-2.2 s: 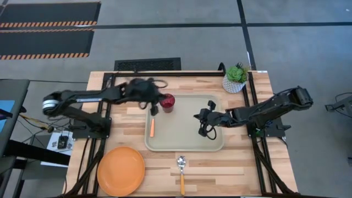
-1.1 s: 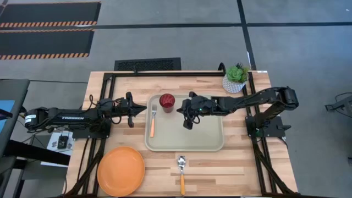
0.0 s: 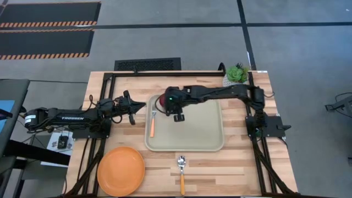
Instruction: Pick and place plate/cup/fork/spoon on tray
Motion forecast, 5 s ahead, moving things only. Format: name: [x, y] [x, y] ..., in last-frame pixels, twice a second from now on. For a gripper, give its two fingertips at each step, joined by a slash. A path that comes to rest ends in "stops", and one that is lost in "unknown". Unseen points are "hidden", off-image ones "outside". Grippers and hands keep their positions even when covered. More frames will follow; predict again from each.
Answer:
red cup: [167, 103] [168, 102] hidden hidden [213, 96] stops
robot's right gripper: [170, 111]/[169, 105] [172, 108]/[171, 106] [190, 104]/[190, 104] [208, 105]/[208, 104] [209, 101]/[209, 101] [209, 103]/[210, 102] stops

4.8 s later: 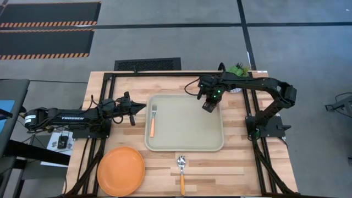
spoon with orange handle: [182, 175] [182, 175] [182, 175] [182, 175] [182, 175] [182, 175] [181, 175] [177, 172] stops
robot's left gripper: [146, 105]/[146, 105] [146, 105]/[146, 105] [146, 105]/[146, 105] [146, 105]/[146, 105] [147, 115]/[147, 115] [147, 123]/[147, 123] [147, 125]/[147, 125] [146, 127]/[146, 127] stops
robot's right gripper: [209, 104]/[211, 102] [209, 106]/[211, 102] [208, 103]/[211, 98] [204, 113]/[206, 111] [196, 152]/[196, 151] [181, 175]/[186, 171] [180, 175]/[185, 172] [177, 170]/[178, 169] [170, 164]/[172, 163] [173, 173]/[178, 168] [174, 172]/[178, 167]

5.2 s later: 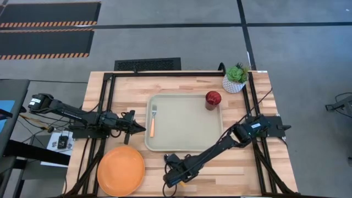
spoon with orange handle: [175, 170] [175, 170] [171, 165] [163, 156] [159, 132] [158, 124] [157, 121] stops
robot's left gripper: [146, 129]/[146, 129] [146, 130]/[146, 130] [146, 130]/[146, 130] [146, 121]/[146, 121] [140, 117]/[140, 117] [139, 120]/[139, 120] stops
robot's right gripper: [174, 172]/[178, 167] [175, 169]/[177, 167] [171, 165]/[172, 164] [163, 160]/[164, 158] [158, 131]/[160, 130] [159, 117]/[161, 117] [157, 118]/[159, 118] [158, 121]/[160, 121] stops

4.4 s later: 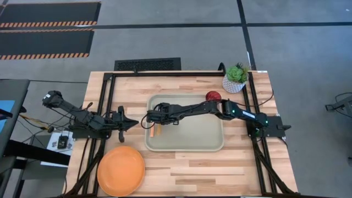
robot's left gripper: [139, 122]/[139, 122] [139, 122]/[139, 122] [138, 125]/[138, 125] [137, 130]/[137, 130] [137, 134]/[137, 134] [137, 135]/[137, 135] [136, 137]/[136, 137] [134, 142]/[134, 142] [132, 145]/[132, 145] [128, 142]/[128, 147] [126, 146]/[126, 151]
robot's right gripper: [158, 119]/[160, 119] [158, 119]/[161, 119] [163, 118]/[167, 118] [166, 127]/[166, 126] [156, 126]/[156, 125] [150, 129]/[150, 129] [162, 133]/[162, 133] [181, 139]/[181, 139] [186, 138]/[186, 138] stops

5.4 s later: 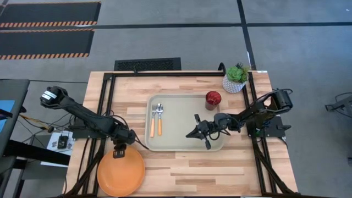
orange plate: [121, 171] [122, 174] [144, 161] [152, 151] [156, 144] [160, 137] [171, 133] [179, 130] [184, 125] [185, 123] [185, 122]
robot's left gripper: [126, 148]/[126, 150] [125, 151]/[125, 151] [134, 143]/[134, 143] [144, 128]/[144, 128] [145, 124]/[145, 124] [146, 123]/[146, 124] [147, 113]/[148, 116] [147, 108]/[148, 112] [149, 113]/[149, 115] [149, 116]/[149, 117] [150, 117]/[149, 118]
robot's right gripper: [186, 138]/[186, 137] [186, 137]/[186, 137] [186, 136]/[185, 136] [184, 138]/[184, 135] [176, 137]/[178, 135] [178, 135]/[179, 134] [182, 127]/[184, 127] [197, 128]/[197, 128] [202, 121]/[203, 121] stops

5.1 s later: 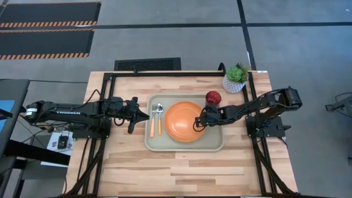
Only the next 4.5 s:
orange plate: [185, 122] [184, 122] [184, 122] [184, 122] [184, 122] [183, 122] [180, 122] [178, 123] stops
robot's left gripper: [149, 117]/[149, 118] [149, 117]/[149, 118] [149, 113]/[149, 114] [138, 120]/[139, 121] [139, 119]/[139, 119] [140, 120]/[141, 121] [140, 121]/[140, 122] [140, 123]/[140, 124] [138, 124]/[139, 125] [136, 118]/[137, 119]
robot's right gripper: [200, 121]/[205, 121] [200, 122]/[205, 121] [202, 120]/[207, 117] [226, 127]/[227, 126] [227, 119]/[228, 119] [220, 117]/[220, 117] [217, 117]/[218, 117] [216, 120]/[216, 120] [216, 120]/[217, 120] [222, 119]/[222, 118]

